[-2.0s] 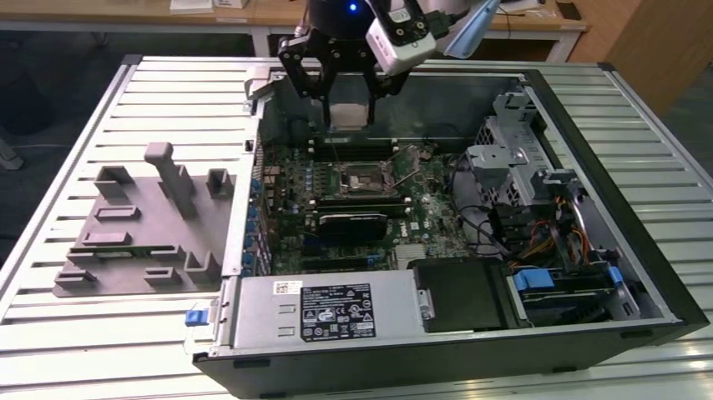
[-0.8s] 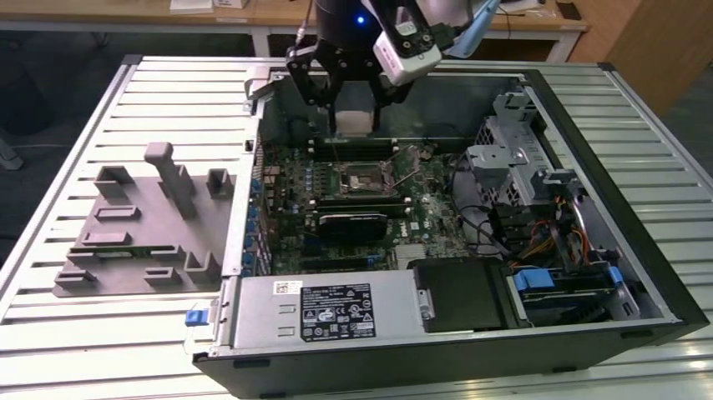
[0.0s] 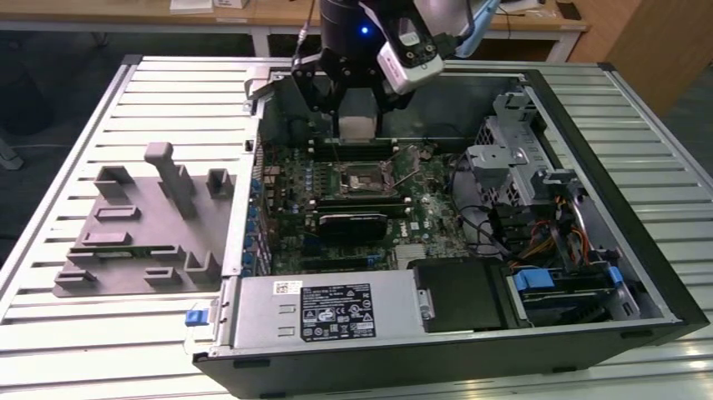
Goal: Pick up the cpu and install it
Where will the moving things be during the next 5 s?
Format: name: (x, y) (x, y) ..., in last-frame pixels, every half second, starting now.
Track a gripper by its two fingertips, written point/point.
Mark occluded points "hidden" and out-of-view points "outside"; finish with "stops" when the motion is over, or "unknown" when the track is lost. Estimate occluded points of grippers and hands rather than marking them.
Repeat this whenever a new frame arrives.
silver square CPU: (356, 128) (357, 132) (358, 137) (358, 141) (359, 146) (360, 151) (360, 155) (361, 158) (361, 162) (361, 166) (362, 169)
gripper: (375, 137)/(340, 138) (376, 140)/(341, 141) (376, 144)/(342, 146) (376, 149)/(342, 151) (376, 154)/(343, 155) (376, 158)/(343, 159) (376, 162)/(344, 163) (377, 166)/(345, 167) (377, 170)/(345, 171) (377, 173)/(346, 175) (377, 177)/(346, 178)

